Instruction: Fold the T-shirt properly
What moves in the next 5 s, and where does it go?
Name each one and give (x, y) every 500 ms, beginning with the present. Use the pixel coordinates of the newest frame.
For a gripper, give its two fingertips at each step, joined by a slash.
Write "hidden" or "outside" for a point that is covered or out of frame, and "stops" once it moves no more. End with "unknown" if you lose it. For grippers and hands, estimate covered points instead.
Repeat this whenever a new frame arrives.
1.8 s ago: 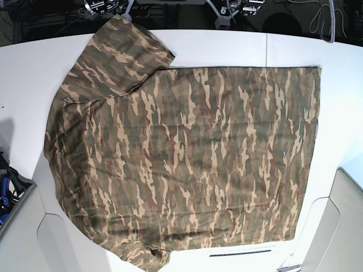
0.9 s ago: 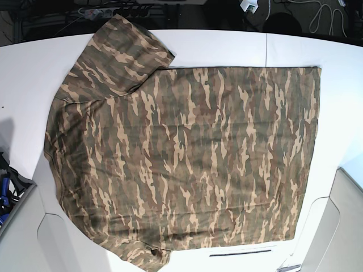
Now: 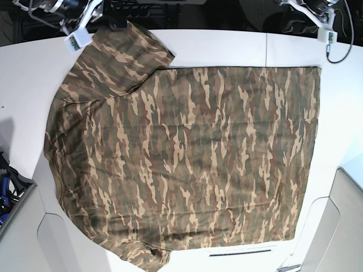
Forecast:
camouflage T-shirt: (176, 152) (176, 152) (176, 152) (176, 152) (176, 152) (176, 153) (177, 162) (177, 181) (178, 192) stops
robot's left gripper: (291, 34)/(279, 31) (316, 57)/(300, 53) (333, 82)/(312, 77) (324, 78)/(307, 76) (318, 80)/(301, 78) (308, 92)/(307, 92) (310, 110)/(309, 110) (318, 149)/(317, 149) (306, 166)/(305, 166) (311, 173)/(308, 173) (323, 164)/(308, 167)
robot's right gripper: (122, 24)/(121, 25) (77, 59)/(60, 63) (76, 57)/(62, 57) (100, 52)/(87, 53) (111, 53)/(97, 54) (104, 53)/(104, 53) (86, 104)/(86, 104) (76, 155)/(75, 155) (81, 192)/(81, 192) (95, 191)/(95, 191) (100, 187)/(82, 184)

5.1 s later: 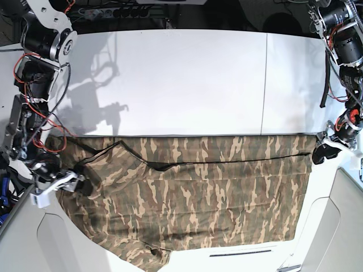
camouflage T-shirt: (178, 193) (178, 193) (178, 193) (178, 193) (177, 189) (174, 172) (168, 143) (166, 128) (164, 120) stops
robot's left gripper: (327, 162)/(313, 166) (321, 143)/(309, 148) (320, 144)/(307, 149) (313, 148)/(305, 151) (307, 151)/(305, 151) (314, 130)/(313, 130) (308, 98)/(306, 98) (301, 70)/(300, 70) (310, 74)/(294, 68) (352, 96)/(336, 94) (342, 140)/(326, 138)
robot's right gripper: (90, 191)/(73, 187) (49, 169)/(36, 159) (58, 148)/(45, 139) (72, 153)/(63, 147) (68, 148)/(68, 148) (61, 124)/(60, 124) (47, 81)/(47, 81) (41, 61)/(40, 60) (41, 62)/(31, 57) outside (22, 169)/(8, 164)

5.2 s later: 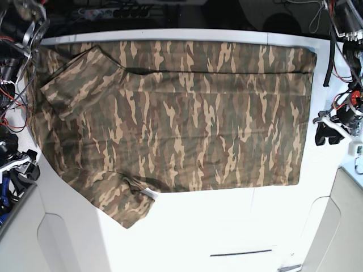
camouflage T-shirt: (164, 120) (164, 120) (165, 120) (166, 119) (166, 117) (163, 107) (158, 95) (156, 87) stops
robot's left gripper: (329, 145)/(314, 145) (310, 160)/(298, 164) (293, 164)/(281, 167) (283, 162)/(282, 162) (291, 168)/(290, 168) (297, 155)/(296, 155) (299, 119)/(298, 119) (290, 102)/(289, 102) stops
robot's right gripper: (35, 178)/(22, 172) (45, 171)/(33, 163) (61, 173)/(49, 166) (72, 169)/(71, 169) (68, 178)/(66, 178) (58, 159)/(57, 159) (49, 134)/(48, 134) (51, 119)/(39, 118) (48, 164)/(32, 161) (94, 154)/(76, 155) (102, 153)/(101, 153)

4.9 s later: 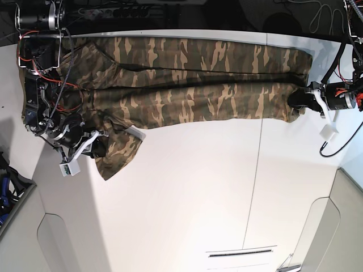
camouflage T-shirt: (158, 85) (158, 84) (167, 75) (167, 75) (167, 75) (167, 76) (167, 78) (167, 78) (167, 80) (169, 89) (156, 87)
robot's left gripper: (289, 103)/(289, 103) (292, 115)/(291, 114) (306, 97)/(306, 96) (308, 94)/(299, 88) (325, 95)/(313, 89) (317, 84)/(302, 79) (320, 80)/(304, 76) (308, 73)/(294, 70) (299, 73)/(297, 73) (323, 110)/(321, 109) (250, 103)/(249, 101)
robot's right gripper: (103, 154)/(100, 154) (79, 162)/(78, 162) (54, 106)/(53, 106) (67, 82)/(48, 83) (46, 99)/(26, 100) (60, 87)/(60, 87) (65, 92)/(65, 92) (68, 91)/(68, 91) (76, 100)/(70, 99) (50, 112)/(44, 111) (48, 110)/(43, 109)

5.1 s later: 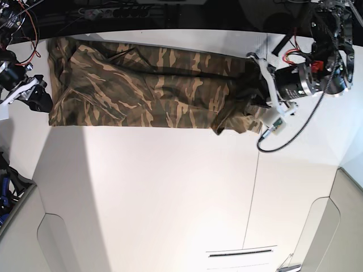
camouflage T-shirt: (153, 87) (151, 87) (149, 87) (147, 86) (125, 87) (106, 104) (124, 107) (150, 98) (155, 93) (156, 92) (162, 93)
robot's left gripper: (234, 98)/(233, 96) (186, 96)/(172, 78) (176, 97)/(162, 79) (177, 96)/(163, 78) (199, 104)/(185, 88) (213, 94)/(198, 81) (214, 83)/(200, 74) (215, 84)/(201, 75) (252, 100)/(243, 96) (185, 65)/(177, 55) (159, 64)/(151, 55)
robot's right gripper: (48, 110)/(42, 109) (48, 102)/(36, 99) (77, 92)/(66, 89) (85, 88)/(83, 87) (49, 97)/(47, 97) (22, 131)/(20, 131) (118, 124)/(116, 126) (209, 75)/(194, 91) (207, 100)/(205, 103) (149, 162)/(149, 162) (153, 158)/(153, 158)

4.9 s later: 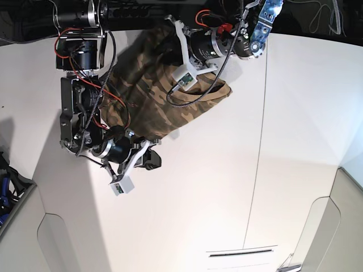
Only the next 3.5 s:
camouflage T-shirt: (159, 88) (170, 104) (186, 109) (203, 104) stops
robot's left gripper: (159, 59)/(151, 49) (195, 100)/(186, 93) (215, 137)/(206, 132) (222, 147)/(213, 142) (261, 131)/(251, 126) (275, 34)/(265, 28) outside outside
robot's right gripper: (157, 165)/(157, 165) (128, 141)/(128, 141) (155, 98)/(155, 98) (173, 92)/(173, 92) (128, 92)/(127, 93) (99, 22)/(99, 22) outside outside

